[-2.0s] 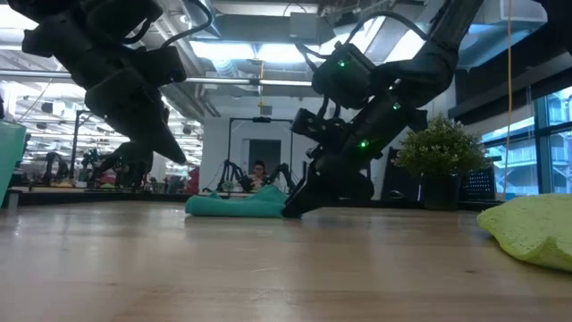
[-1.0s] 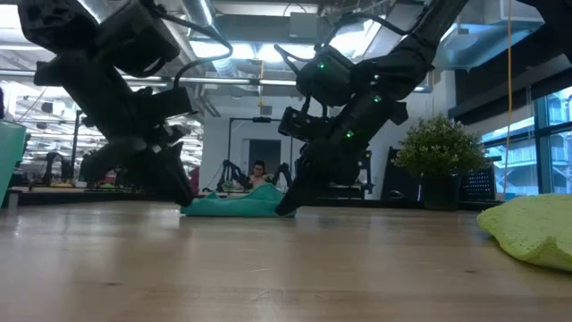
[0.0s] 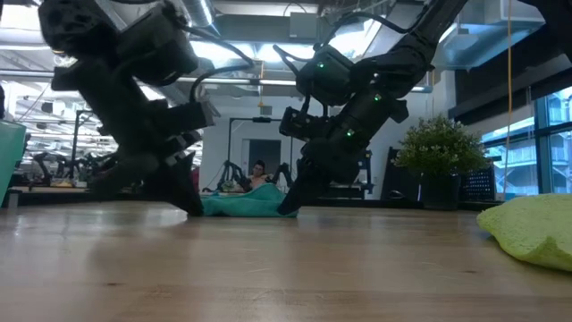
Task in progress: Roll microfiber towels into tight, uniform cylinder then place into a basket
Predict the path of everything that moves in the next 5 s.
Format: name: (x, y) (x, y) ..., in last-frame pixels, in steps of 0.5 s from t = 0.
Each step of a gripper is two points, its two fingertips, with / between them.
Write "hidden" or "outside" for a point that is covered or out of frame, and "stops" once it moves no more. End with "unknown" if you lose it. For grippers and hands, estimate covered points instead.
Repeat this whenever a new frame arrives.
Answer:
robot's left gripper: (199, 214)/(199, 214) (210, 189)/(210, 189) (222, 175)/(222, 175) (216, 203)/(216, 203) (214, 206)/(214, 206) (212, 207)/(212, 207) (211, 207)/(211, 207) (215, 188)/(215, 188) (207, 190)/(207, 190) (203, 204)/(203, 204) (201, 205)/(201, 205)
robot's right gripper: (280, 208)/(280, 208) (281, 209)/(281, 209) (282, 209)/(282, 209) (281, 209)/(281, 209) (273, 175)/(273, 175) (273, 164)/(273, 164) (282, 188)/(282, 188) (285, 192)/(286, 192) (285, 192)/(285, 192) (285, 191)/(286, 193) (278, 184)/(283, 189)

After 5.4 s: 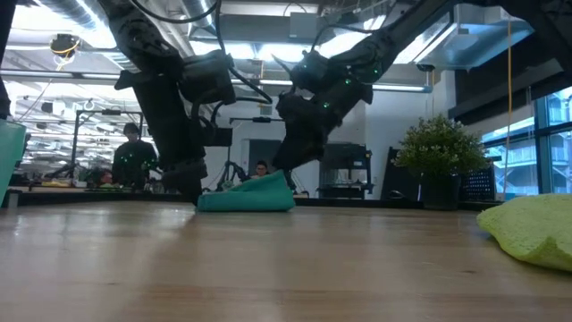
robot's left gripper: (201, 205)/(201, 205) (201, 205)/(201, 205) (201, 205)/(201, 205) (201, 206)/(201, 206) (201, 211)/(201, 211) (195, 217)/(195, 217) (193, 218)/(193, 218) (194, 206)/(192, 209) (206, 171)/(203, 173) (210, 190)/(205, 195) (216, 200)/(212, 204)
robot's right gripper: (272, 158)/(276, 164) (269, 163)/(272, 165) (268, 145)/(266, 148) (268, 193)/(267, 192) (273, 180)/(272, 181) (269, 173)/(270, 172) (277, 209)/(277, 206) stops

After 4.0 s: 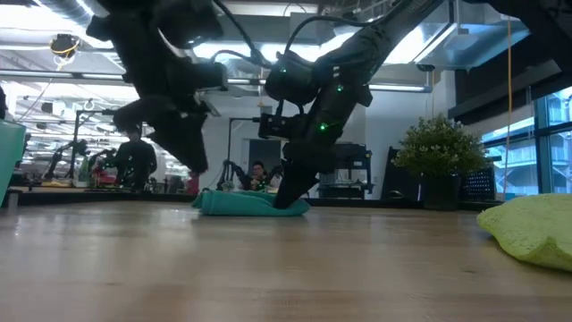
teal microfiber towel: (250, 203) (251, 202) (252, 202) (251, 201) (247, 199) (245, 197) (246, 199) (256, 200) (264, 200) (268, 202) (272, 203)
robot's left gripper: (206, 171)/(203, 173) (210, 190)/(205, 195) (216, 200)/(212, 204) (211, 216)/(210, 219) (209, 193)/(209, 193) (220, 171)/(220, 171) (229, 174)/(229, 174) (231, 180)/(231, 180) (245, 182)/(245, 182) (254, 181)/(254, 181) (261, 198)/(261, 198)

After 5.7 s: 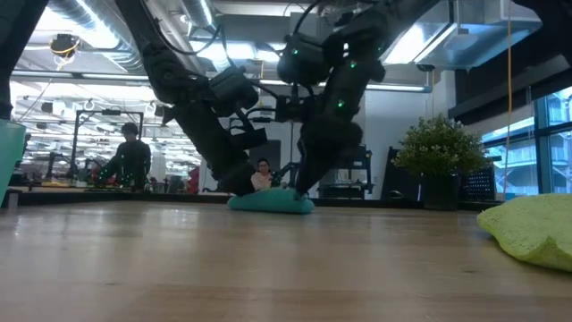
teal microfiber towel: (272, 201) (272, 199) (272, 199) (273, 197) (273, 197) (270, 199) (265, 200) (260, 197) (255, 192) stops
robot's left gripper: (250, 211)/(250, 211) (248, 216)/(248, 216) (249, 216)/(249, 216) (249, 217)/(249, 217) (249, 217)/(249, 217) (248, 216)/(248, 216) (231, 201)/(231, 201) (231, 178)/(231, 178) (227, 164)/(227, 164) (223, 175)/(224, 177) (218, 160)/(221, 163)
robot's right gripper: (298, 186)/(296, 185) (299, 178)/(296, 171) (303, 201)/(300, 193) (299, 192)/(298, 181) (297, 188)/(299, 179) (297, 204)/(299, 197) (300, 208)/(301, 204) (302, 215)/(302, 211) (299, 214)/(300, 210) stops

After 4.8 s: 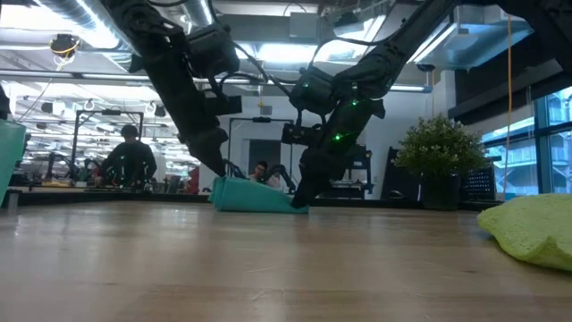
teal microfiber towel: (256, 196) (252, 196) (248, 196) (245, 196) (243, 196) stops
robot's left gripper: (221, 170)/(224, 173) (221, 141)/(223, 142) (222, 144)/(222, 145) (221, 146)/(221, 147) (221, 146)/(221, 147) (225, 155)/(226, 156) (239, 172)/(239, 178) (237, 199)/(235, 209) (233, 205)/(234, 213) (230, 208)/(233, 213) (230, 209)/(231, 212)
robot's right gripper: (297, 214)/(298, 210) (295, 212)/(296, 209) (282, 205)/(284, 201) (278, 201)/(280, 198) (277, 200)/(279, 197) stops

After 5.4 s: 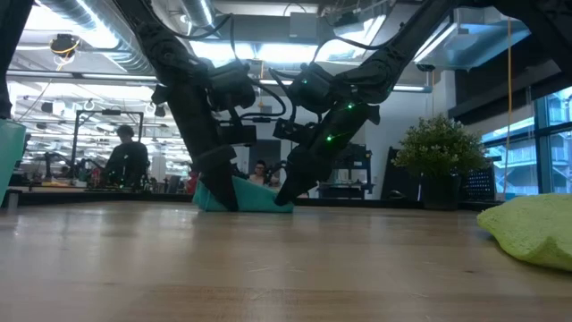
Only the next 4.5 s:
teal microfiber towel: (240, 195) (240, 194) (220, 187) (187, 140) (82, 74) (14, 42) hidden hidden hidden hidden
robot's left gripper: (230, 210)/(232, 213) (230, 212)/(230, 212) (212, 197)/(212, 197) (177, 149)/(177, 149) (51, 89)/(49, 87) outside outside outside outside outside
robot's right gripper: (275, 198)/(278, 195) (271, 194)/(274, 191) (278, 142)/(281, 142) (300, 110)/(301, 109) (286, 78)/(284, 82) (233, 7)/(235, 17) outside outside stops

